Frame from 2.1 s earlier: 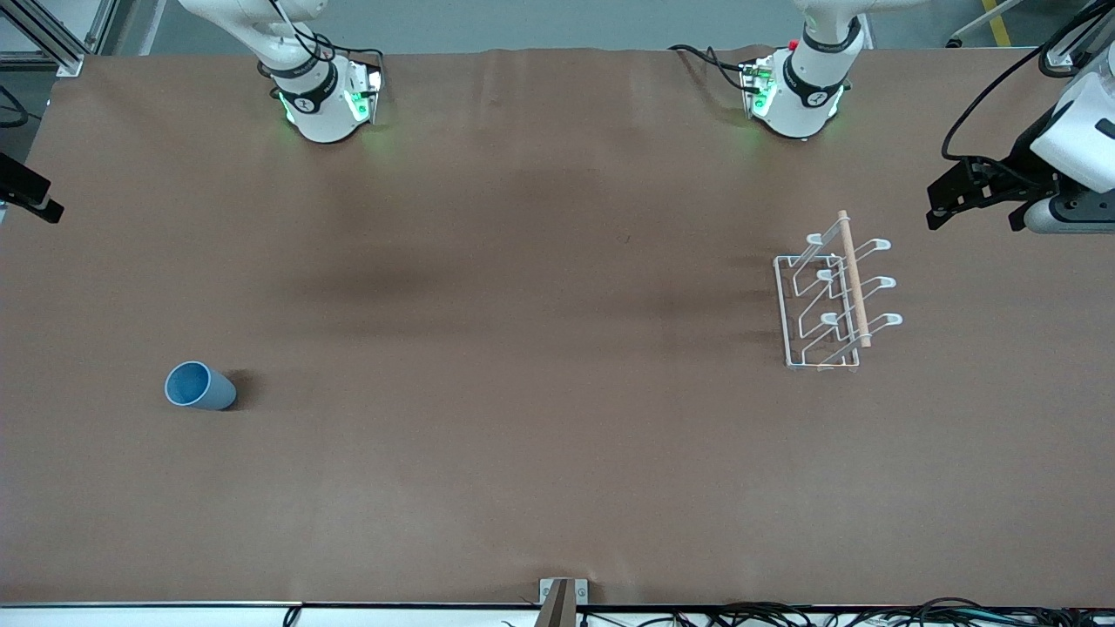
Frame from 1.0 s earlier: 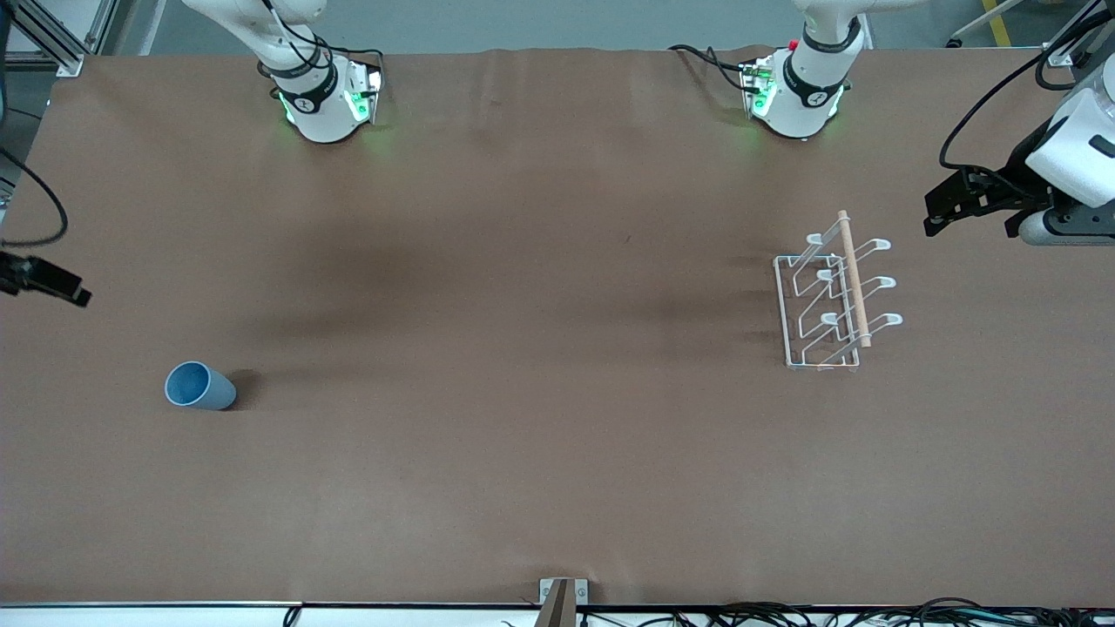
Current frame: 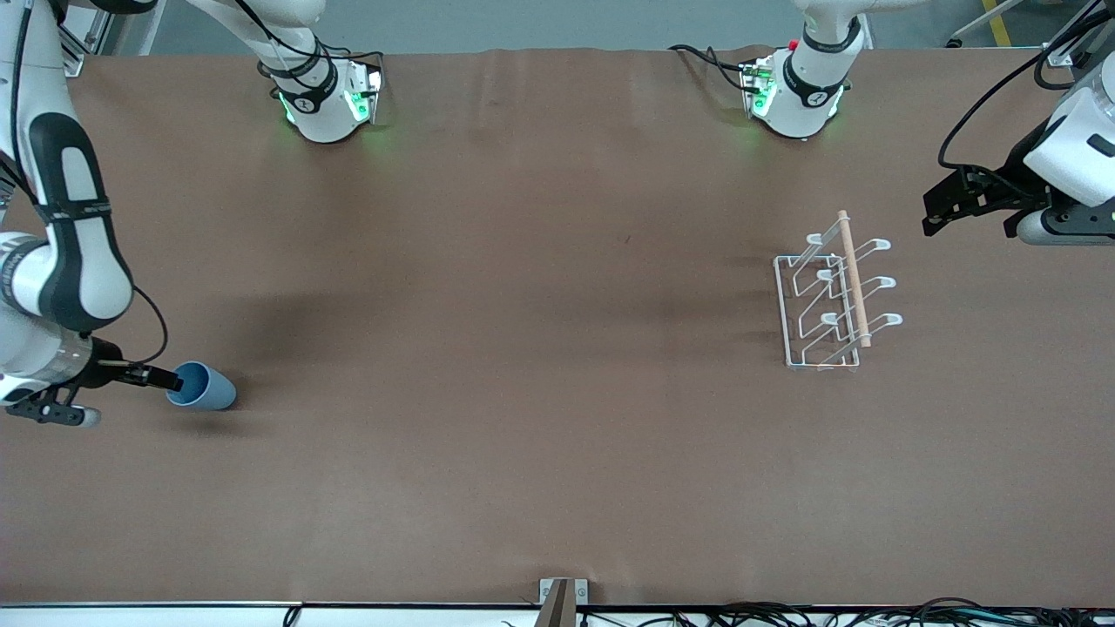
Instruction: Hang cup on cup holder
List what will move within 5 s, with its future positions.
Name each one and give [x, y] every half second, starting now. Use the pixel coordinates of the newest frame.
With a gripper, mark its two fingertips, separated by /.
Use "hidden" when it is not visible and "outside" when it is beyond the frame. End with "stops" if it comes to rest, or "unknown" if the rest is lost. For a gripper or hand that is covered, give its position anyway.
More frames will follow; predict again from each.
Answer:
blue cup: [200, 387] [200, 387] [208, 378] [246, 354] [341, 320] [415, 303] [443, 292] [458, 286] stops
robot's left gripper: [928, 231]/[1003, 232] [923, 224]/[997, 225] [924, 223]/[998, 224] [903, 215]/[980, 222] [748, 152]/[827, 184] [655, 139]/[722, 179] [563, 125]/[609, 173] [525, 150]/[559, 199] [483, 233]/[505, 283] [472, 255]/[491, 305] [453, 265]/[471, 315]
robot's right gripper: [134, 377]/[174, 384] [164, 375]/[195, 381] [183, 378]/[185, 378] [214, 351]/[216, 351] [330, 320]/[331, 320] [407, 302]/[408, 301] [444, 285]/[445, 285] stops

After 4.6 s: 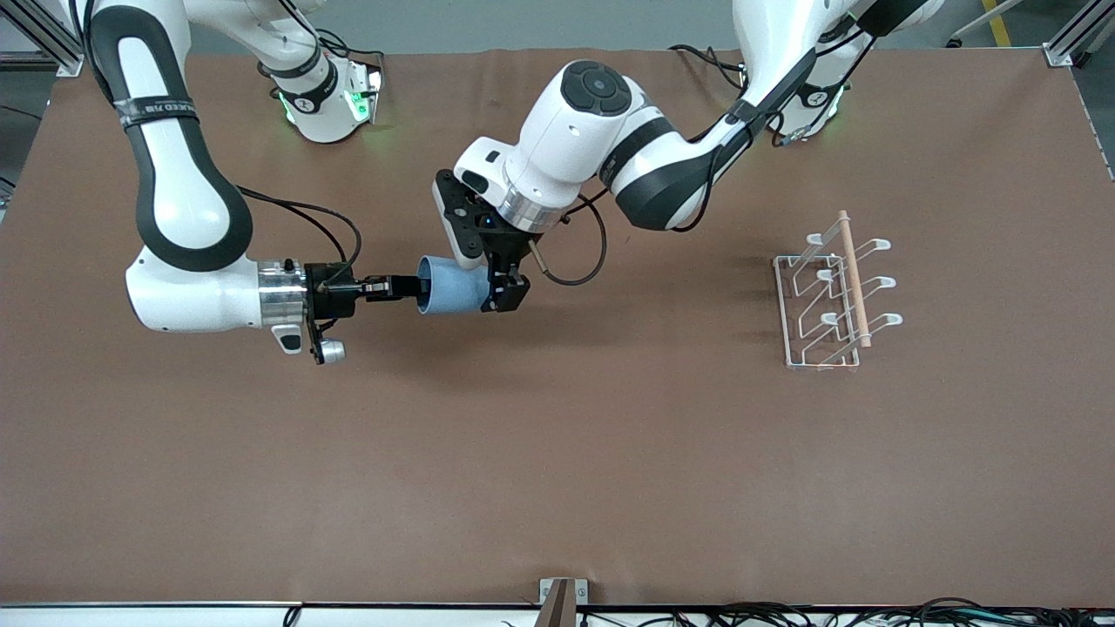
blue cup: [458, 286] [458, 286] [458, 286] [470, 285] [536, 291] [710, 323] [855, 334] [875, 318] [855, 310] [851, 309] [843, 310]
robot's left gripper: [466, 258]/[485, 308] [449, 264]/[466, 313] [450, 270]/[463, 312] [450, 269]/[463, 312] [520, 267]/[536, 310] [702, 296]/[726, 340] [869, 312]/[888, 361] [855, 295]/[865, 341] [857, 293]/[867, 336] [849, 293]/[859, 334] [844, 293]/[856, 333]
robot's right gripper: [443, 285]/[444, 285] [444, 284]/[445, 284] [443, 283]/[445, 283] [439, 284]/[446, 283] [416, 288]/[430, 287] [326, 311]/[336, 312] [244, 319]/[272, 316] [86, 301]/[147, 304] [86, 245]/[154, 254] [52, 224]/[123, 236] [28, 223]/[99, 235]

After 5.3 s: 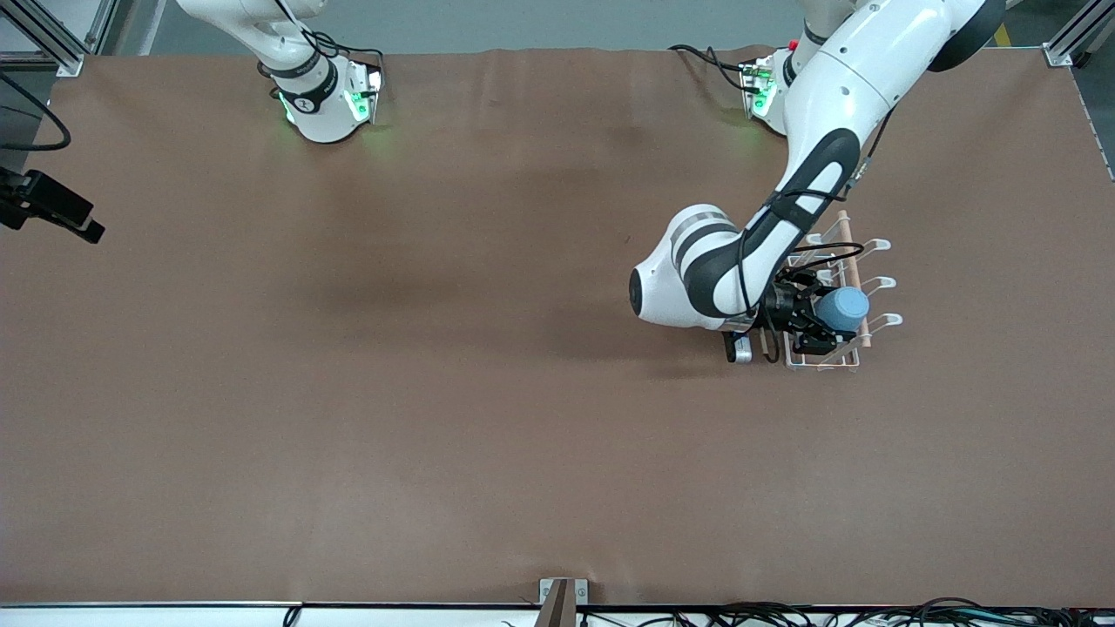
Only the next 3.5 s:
blue cup: [840, 310] [817, 327] stops
robot's left gripper: [842, 295]/[854, 334] [841, 292]/[856, 337] [838, 301]/[869, 346] [802, 312]/[863, 341] [820, 295]/[897, 309] [867, 263]/[945, 270] [897, 219]/[971, 221] [915, 202]/[991, 204]
robot's right gripper: [26, 223]/[97, 236] [38, 222]/[109, 233] [39, 221]/[111, 229] stops

